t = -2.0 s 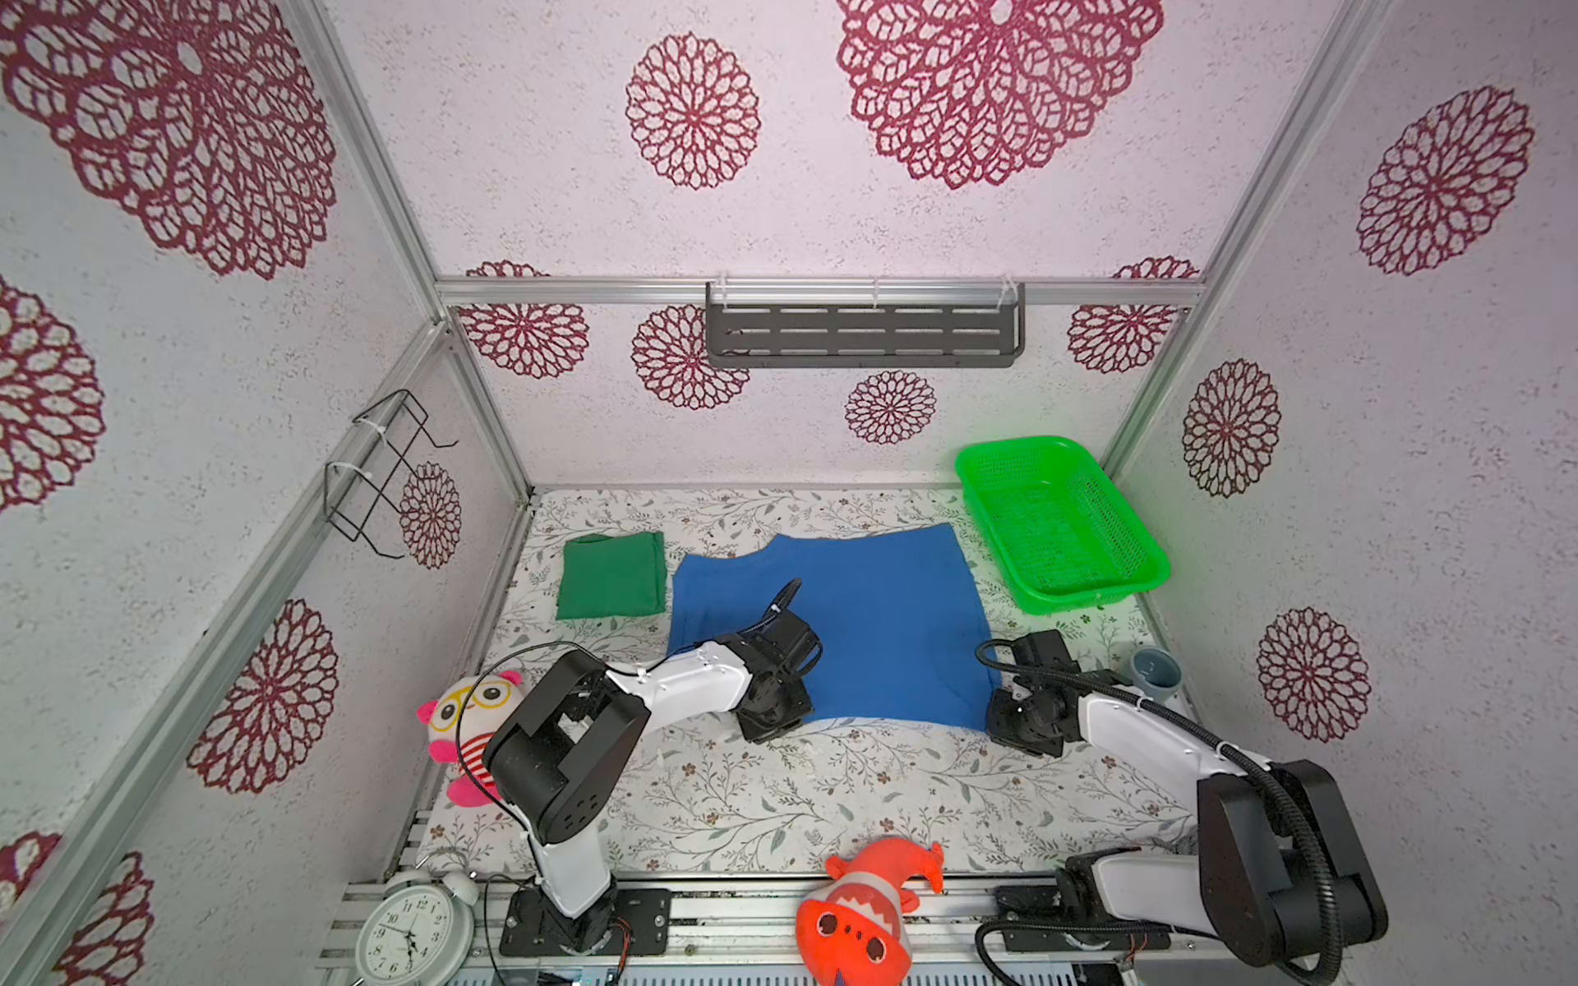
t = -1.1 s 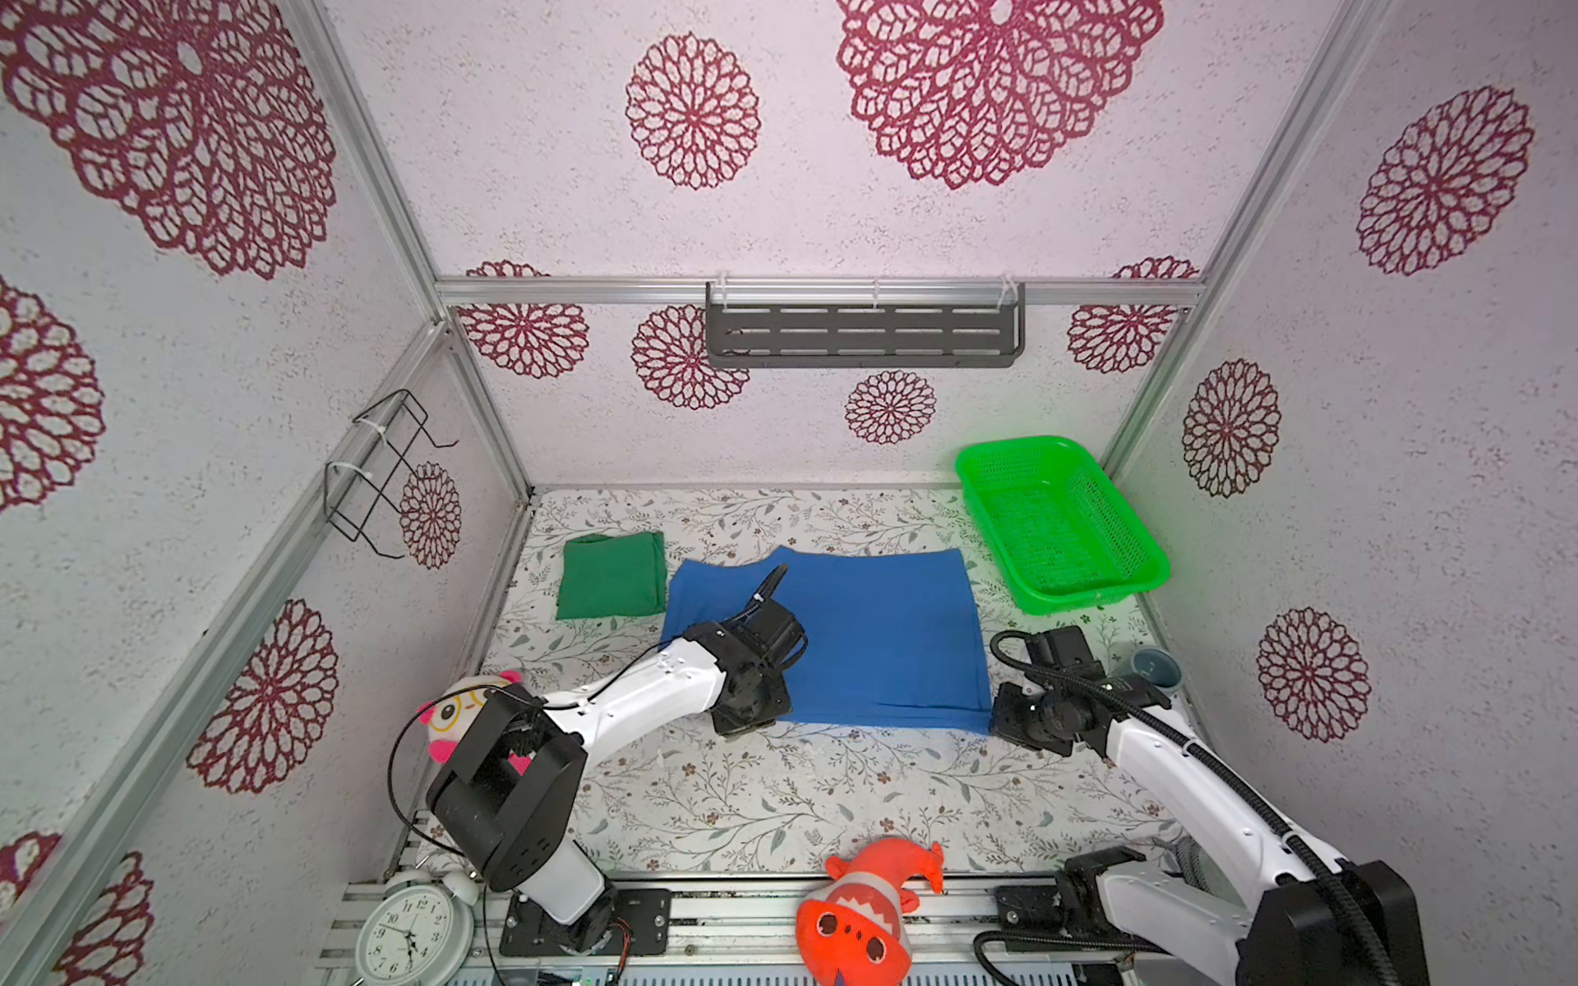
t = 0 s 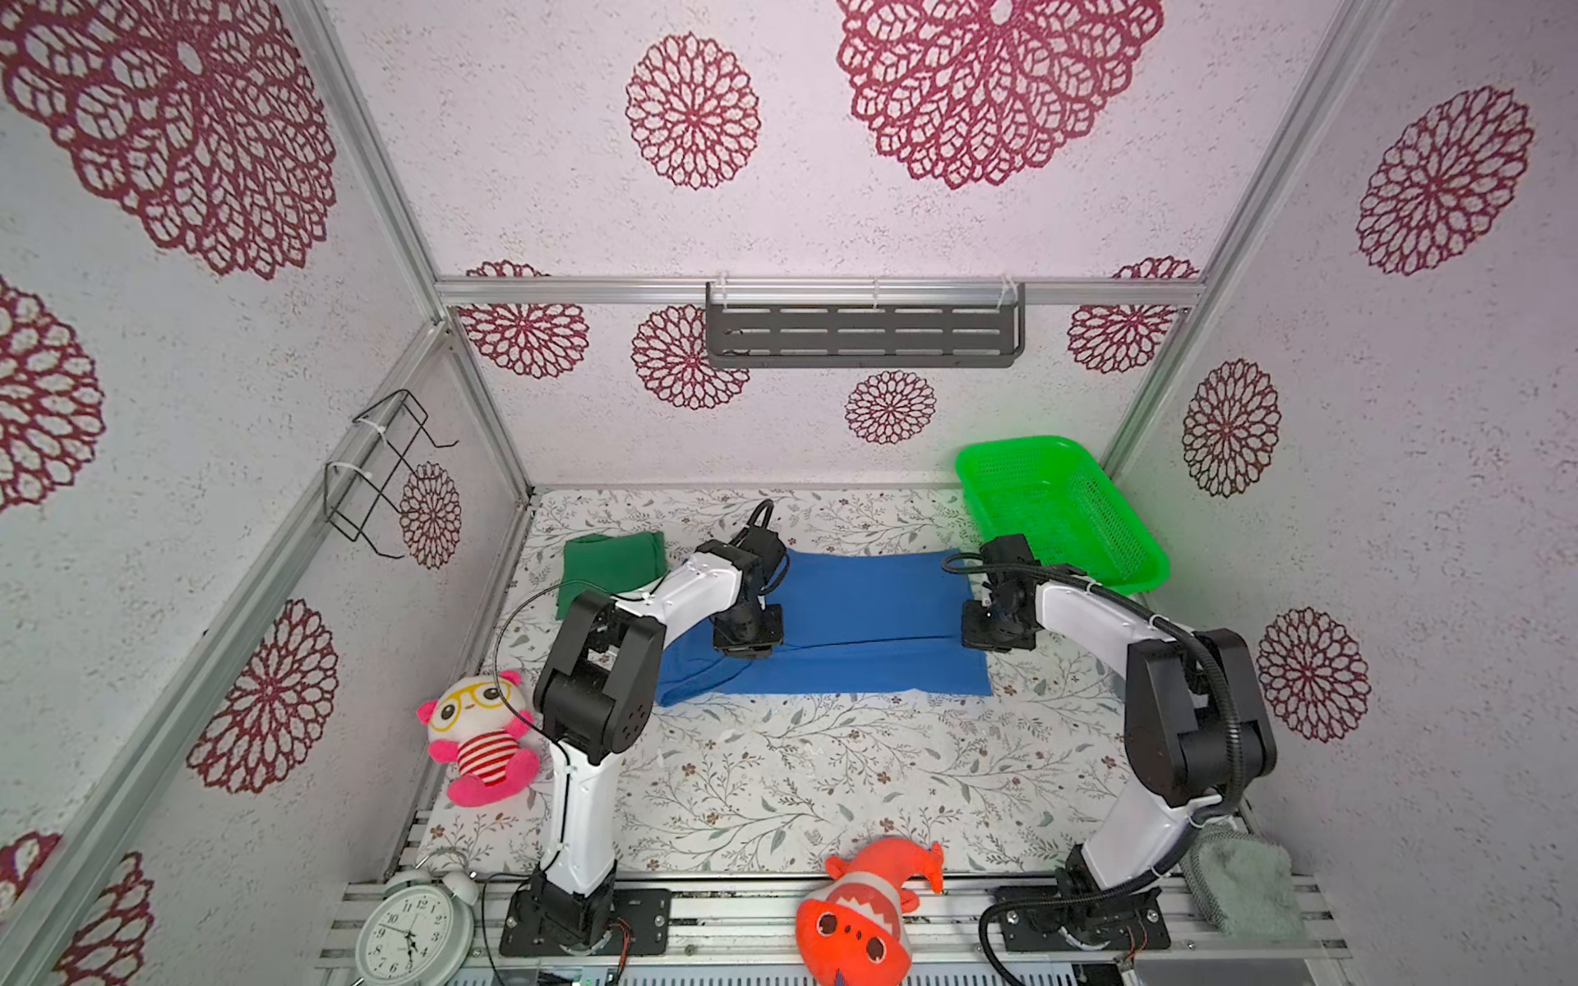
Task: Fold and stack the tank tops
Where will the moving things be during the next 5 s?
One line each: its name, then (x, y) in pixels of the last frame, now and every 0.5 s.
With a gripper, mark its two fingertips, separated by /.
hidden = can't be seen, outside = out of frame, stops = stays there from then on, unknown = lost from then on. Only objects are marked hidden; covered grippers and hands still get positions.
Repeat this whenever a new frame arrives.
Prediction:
robot's left gripper: (754, 655)/(765, 654) (715, 632)/(739, 632) (643, 685)/(668, 686) (654, 676)/(658, 676) (650, 681)/(675, 679) (664, 688)/(667, 688) (653, 667)/(653, 667) (647, 657)/(652, 656) (599, 637)/(631, 632) (719, 644)/(742, 642) (735, 665)/(756, 663)
robot's right gripper: (979, 640)/(980, 640) (975, 606)/(996, 608) (956, 637)/(977, 640) (954, 632)/(975, 635) (954, 637)/(975, 640) (956, 636)/(977, 639) (958, 638)/(979, 642) (957, 637)/(978, 641) (952, 639)/(973, 642) (940, 653)/(959, 658) (941, 669)/(961, 675)

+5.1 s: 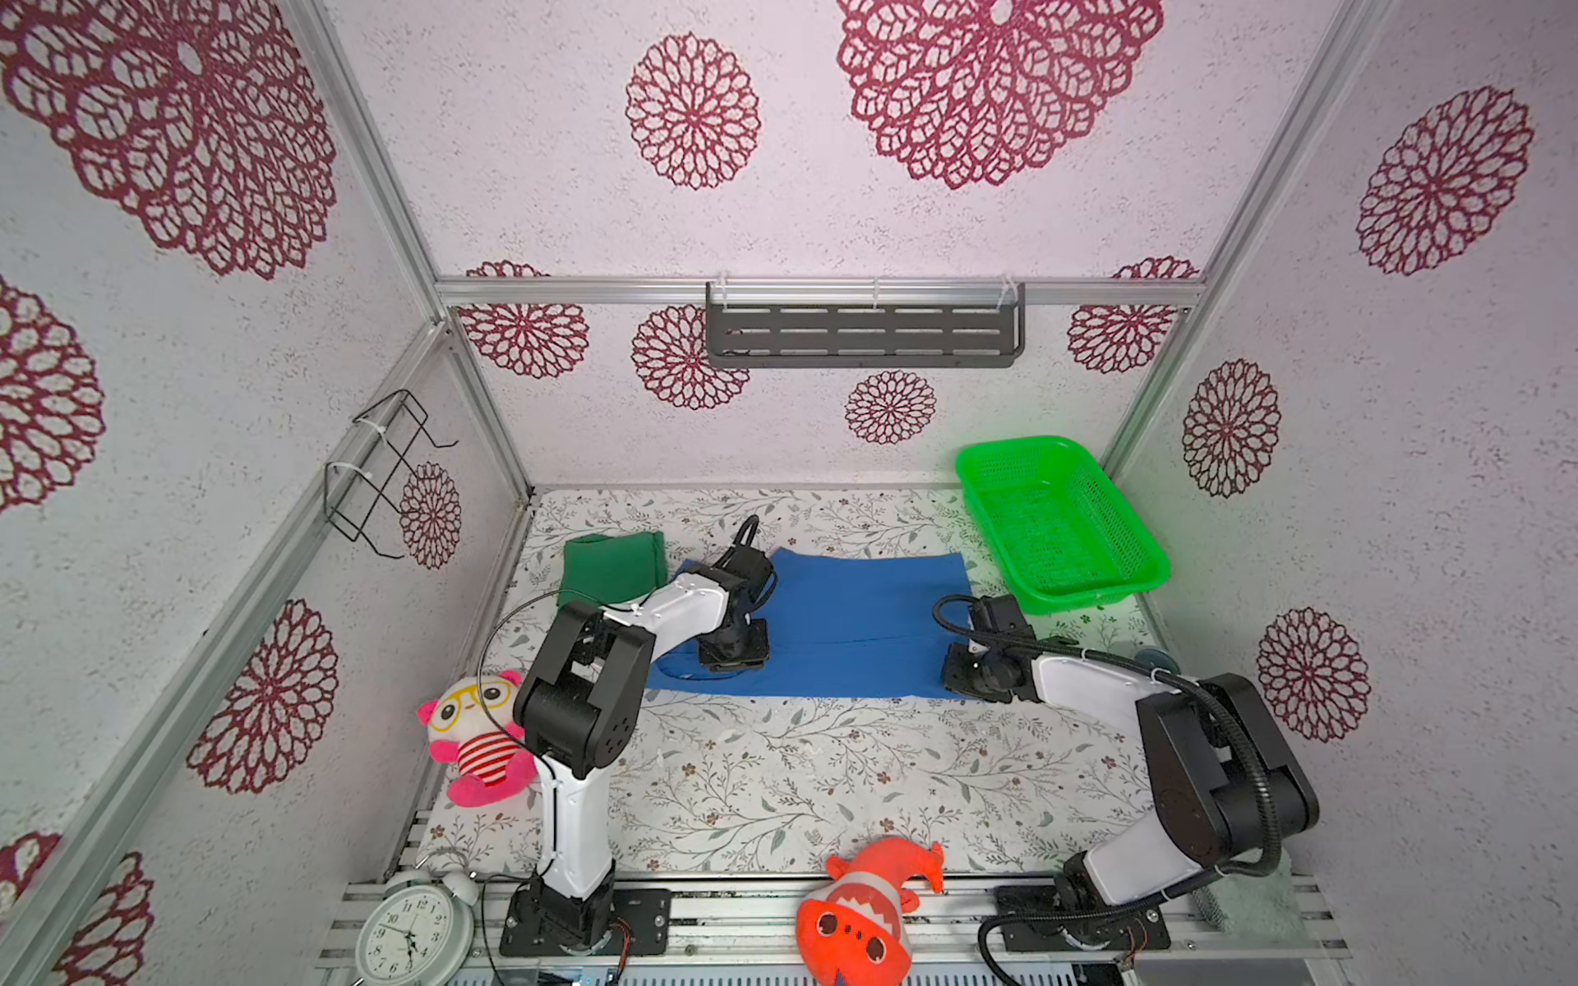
blue tank top: (821, 626) (814, 669) (814, 685) (814, 685) (814, 685) (814, 685) (813, 687) (812, 691) (812, 696) stops
robot's left gripper: (734, 674)/(755, 671) (718, 742)/(744, 739) (741, 593)/(772, 592) (750, 601)/(773, 599) (764, 600)/(772, 599) (767, 598)/(767, 598) (761, 603)/(761, 603) (749, 601)/(749, 601) (750, 619)/(750, 619) (751, 677)/(751, 677) (714, 695)/(751, 692)
robot's right gripper: (943, 676)/(963, 682) (951, 725)/(972, 730) (948, 635)/(972, 638) (959, 647)/(982, 651) (960, 598)/(982, 601) (943, 592)/(963, 594) (950, 589)/(951, 589) (953, 591)/(953, 591) (967, 611)/(968, 611) (978, 656)/(979, 656) (976, 660)/(997, 660)

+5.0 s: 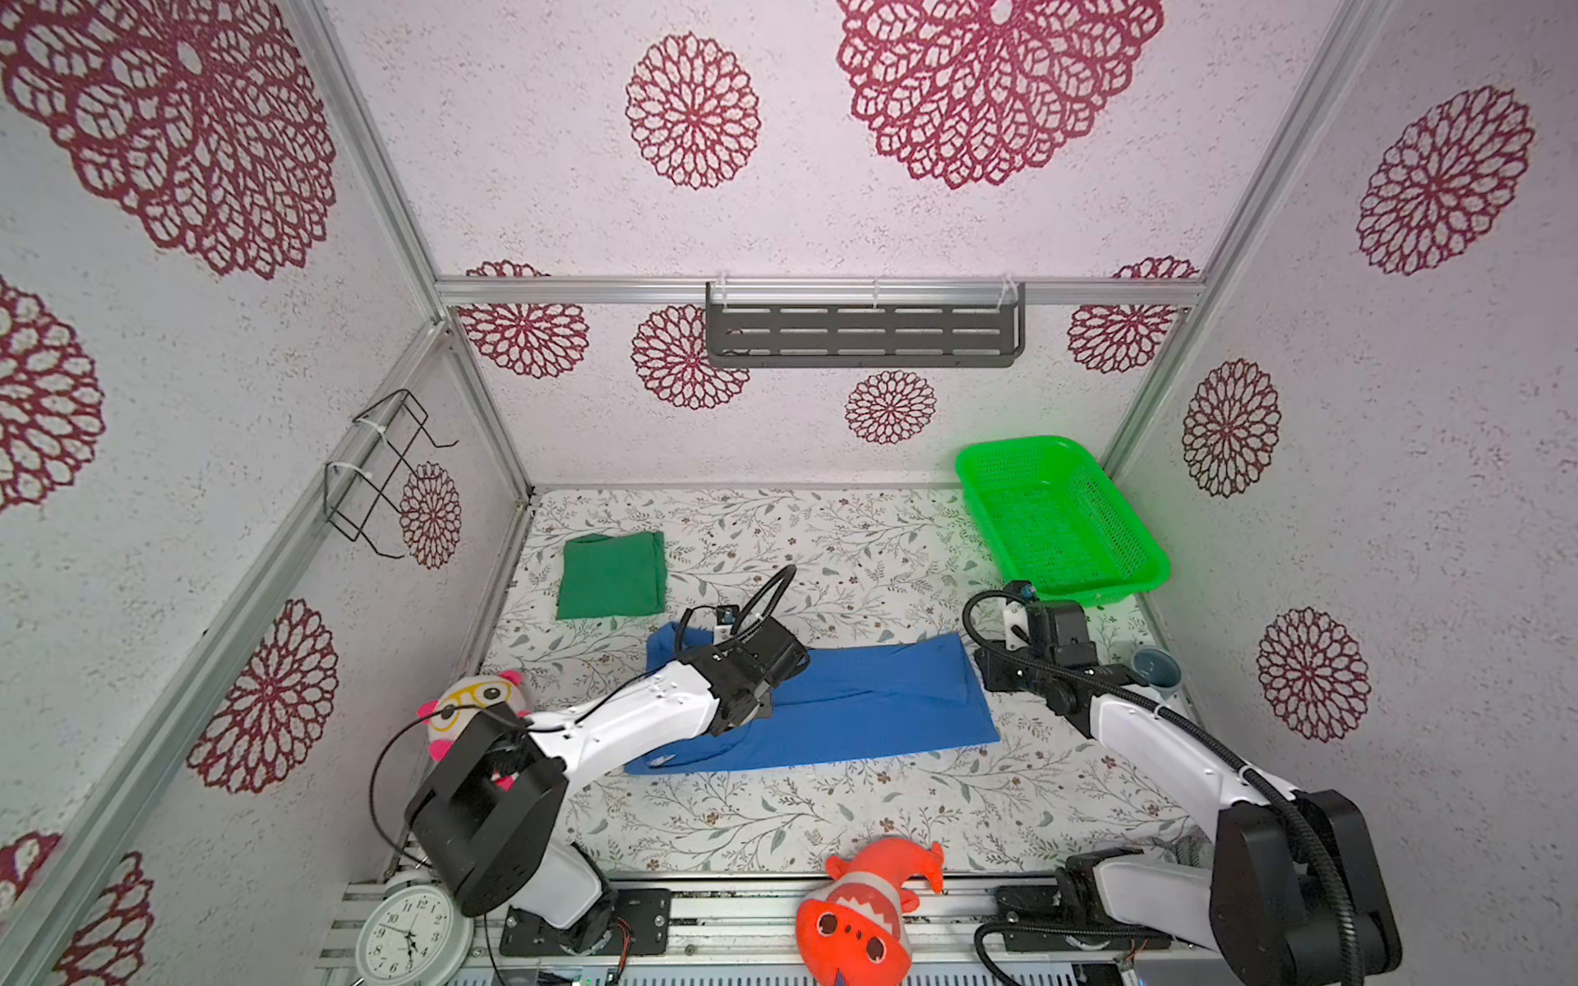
robot's left gripper: (712, 693)/(750, 690) (641, 631)/(669, 624) (651, 622)/(675, 619) (657, 627)/(673, 625) (657, 658)/(657, 658) (629, 694)/(645, 689) (642, 662)/(684, 653) (725, 688)/(755, 681) (743, 695)/(762, 690) (754, 693)/(754, 693) (743, 708)/(743, 708)
robot's right gripper: (976, 656)/(998, 656) (943, 643)/(963, 647) (944, 655)/(965, 659) (942, 659)/(962, 663) (945, 663)/(965, 668) (956, 680)/(977, 686) (955, 664)/(979, 671) (943, 681)/(967, 689) (939, 685)/(961, 693) (950, 666)/(951, 667) (956, 640)/(957, 641)

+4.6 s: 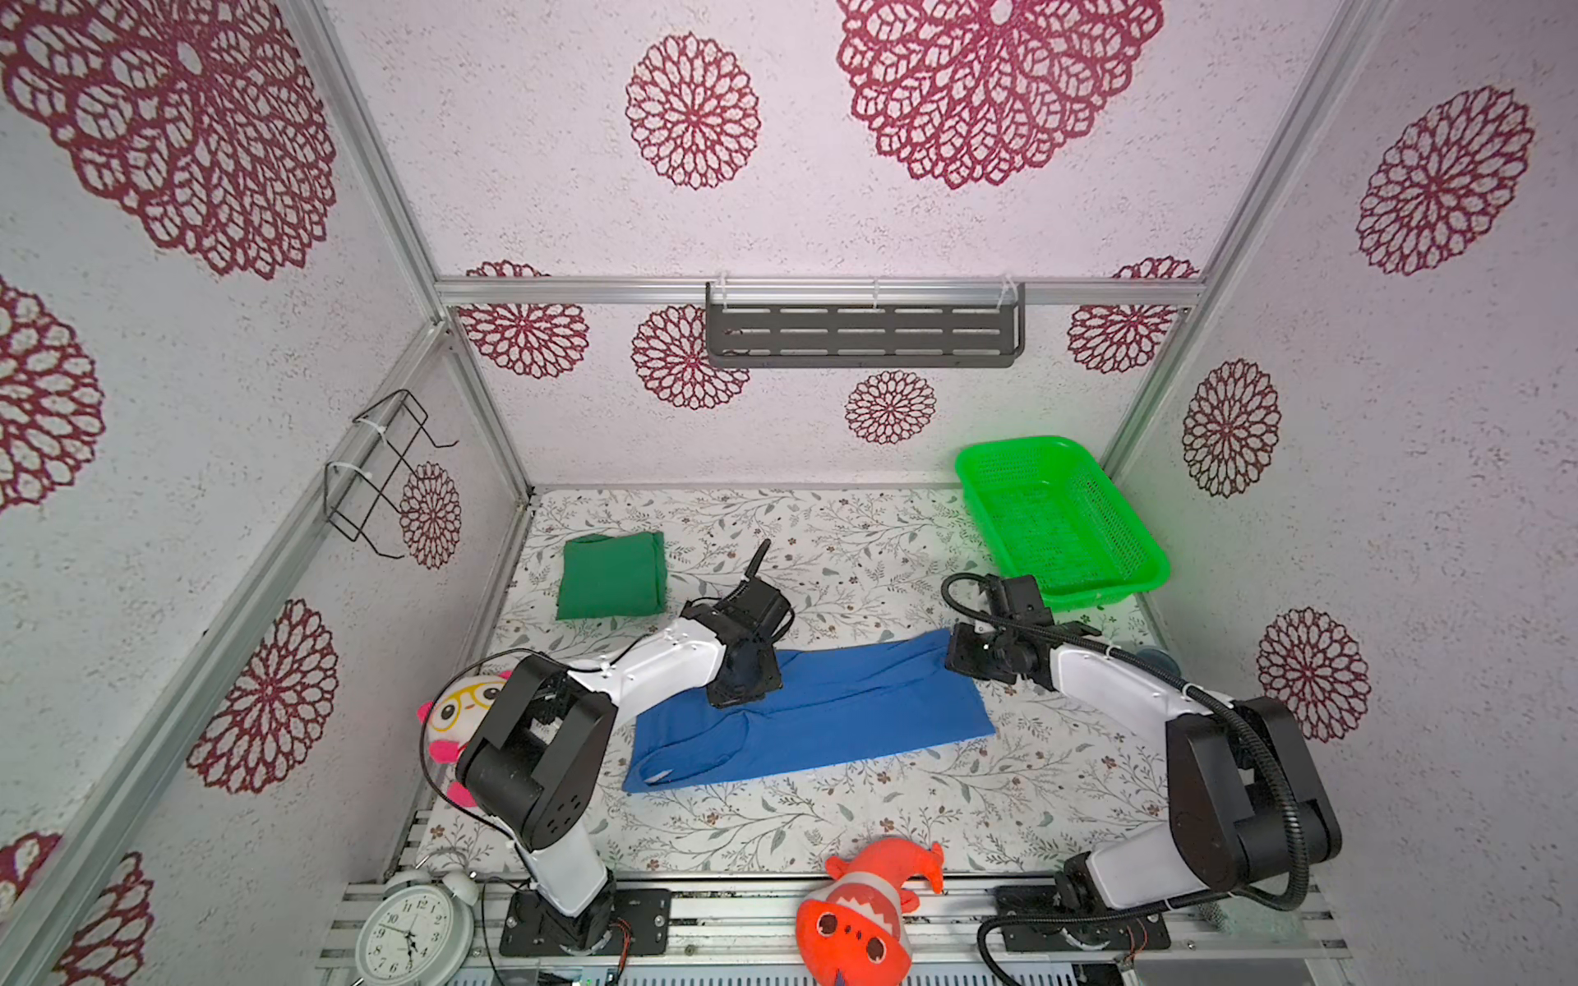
robot's left gripper: (754, 690)/(754, 690) (741, 717)/(741, 717) (698, 719)/(736, 708) (644, 685)/(675, 674) (629, 717)/(655, 704) (609, 716)/(637, 700) (596, 728)/(640, 703) (597, 703)/(642, 680) (628, 709)/(651, 699) (651, 721)/(656, 718) (681, 673)/(687, 671)
robot's right gripper: (949, 656)/(950, 656) (958, 651)/(959, 652) (967, 658)/(990, 661) (934, 651)/(954, 655) (941, 684)/(958, 688) (949, 681)/(965, 686) (949, 651)/(977, 657) (930, 658)/(957, 661) (911, 658)/(929, 658) (914, 674)/(924, 675) (917, 701)/(926, 703)

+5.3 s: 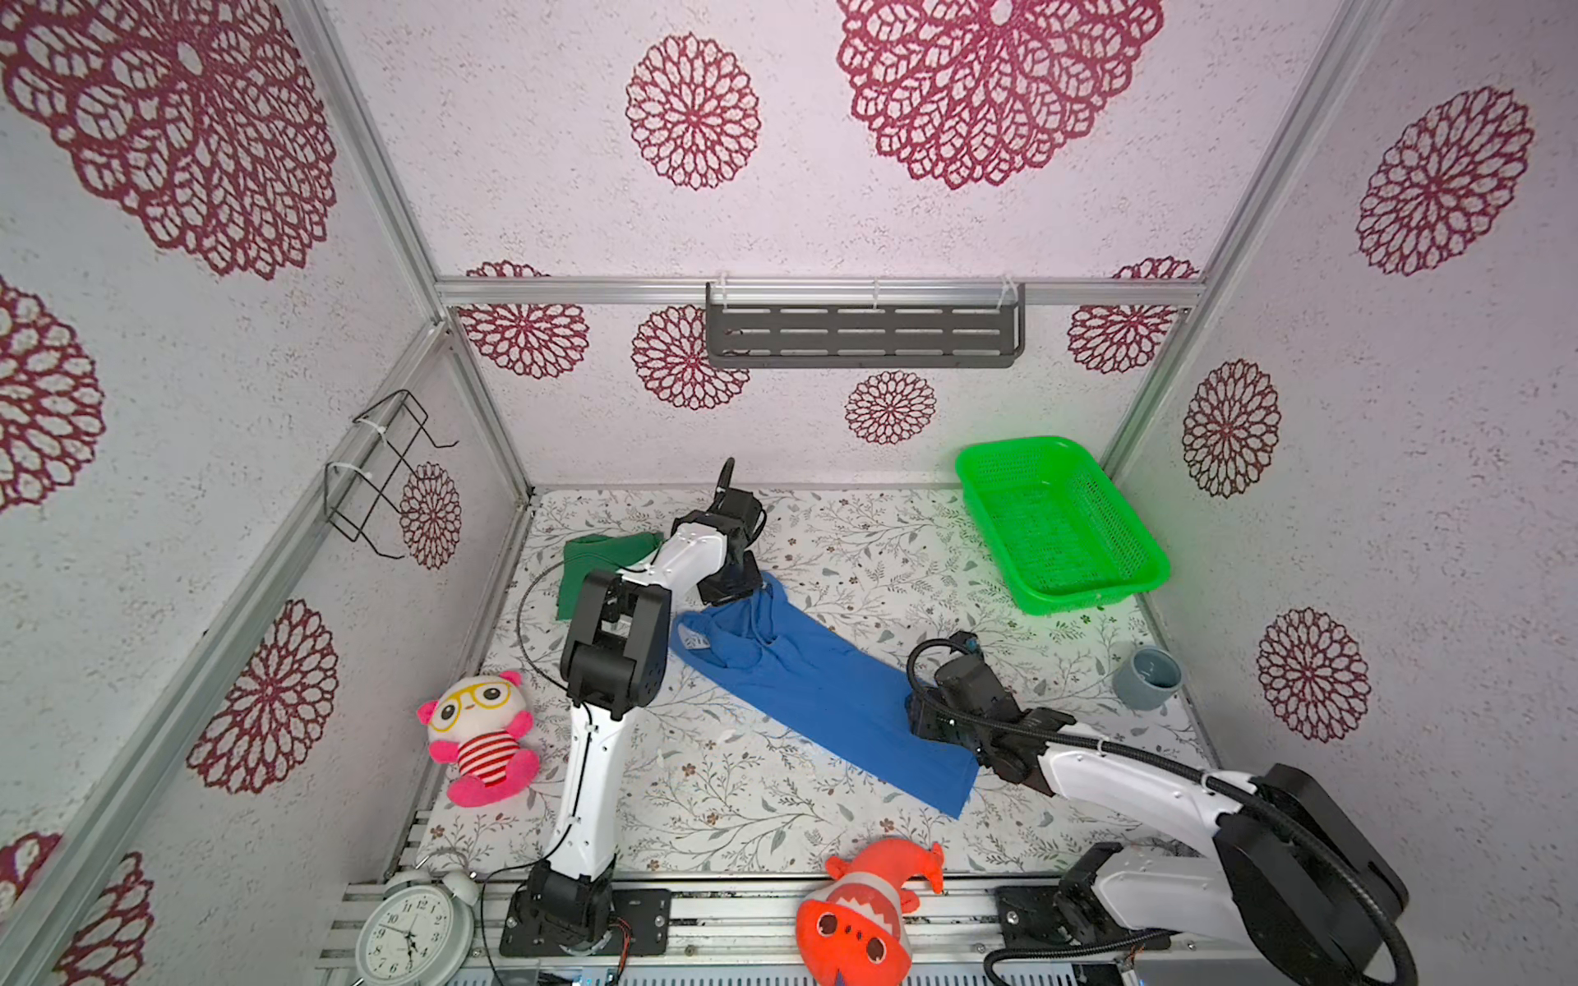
robot's left gripper: (728, 597)/(739, 594) (676, 582)/(709, 575) (698, 640)/(719, 636) (711, 645)/(729, 640) (750, 576)/(770, 570) (760, 566)/(787, 560) (726, 584)/(764, 577) (746, 755)/(786, 739) (783, 800)/(809, 783) (797, 809)/(797, 808) (753, 820)/(753, 820)
robot's right gripper: (907, 701)/(937, 707) (898, 648)/(932, 646) (885, 672)/(904, 668) (880, 678)/(895, 675) (875, 677)/(889, 679) (849, 671)/(873, 677) (889, 678)/(914, 681) (894, 752)/(918, 756) (893, 768)/(914, 773) (897, 787)/(900, 788) (886, 786)/(887, 786)

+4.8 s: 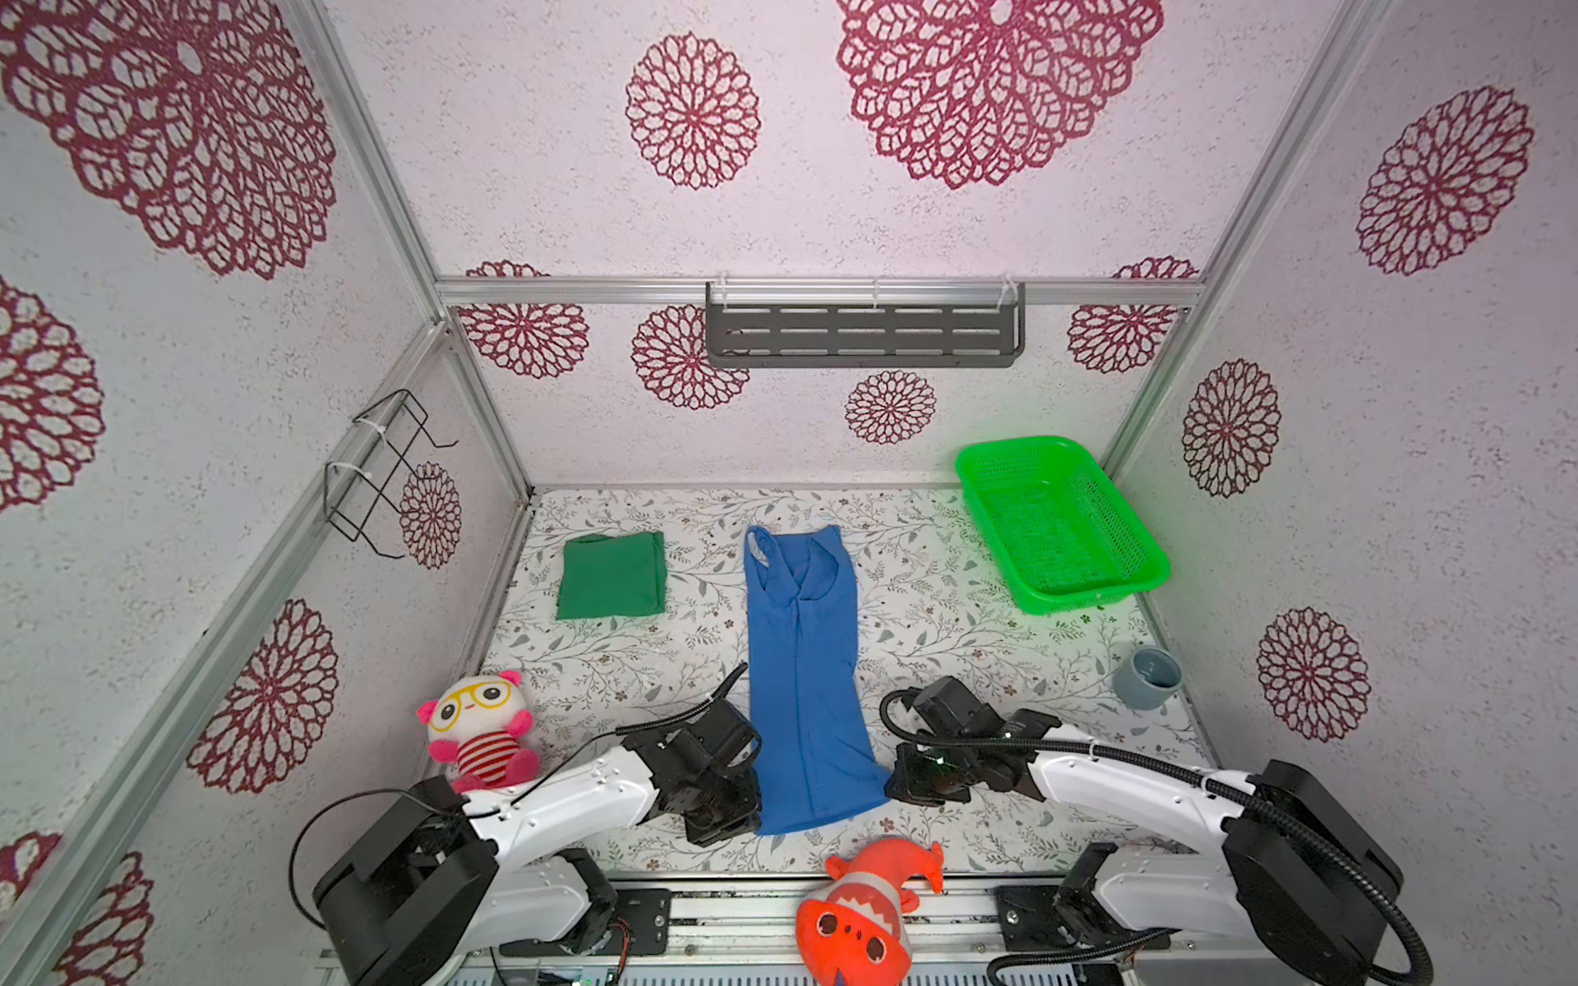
blue tank top: (809, 680) (806, 658) (804, 634) (804, 625) stops
robot's left gripper: (758, 828)/(758, 827) (765, 767)/(765, 767) (752, 711)/(752, 711) (747, 656)/(748, 656) (748, 619)/(756, 614) (722, 583)/(741, 571) (757, 647)/(774, 638) (724, 556)/(742, 549) (728, 699)/(746, 689) (751, 714)/(768, 701) (754, 697)/(762, 691)
robot's right gripper: (888, 792)/(889, 793) (874, 753)/(875, 753) (859, 683)/(860, 683) (852, 633)/(853, 633) (841, 604)/(851, 604) (861, 572)/(881, 571) (840, 635)/(852, 634) (840, 553)/(853, 552) (866, 665)/(882, 666) (849, 675)/(863, 679) (843, 683)/(849, 685)

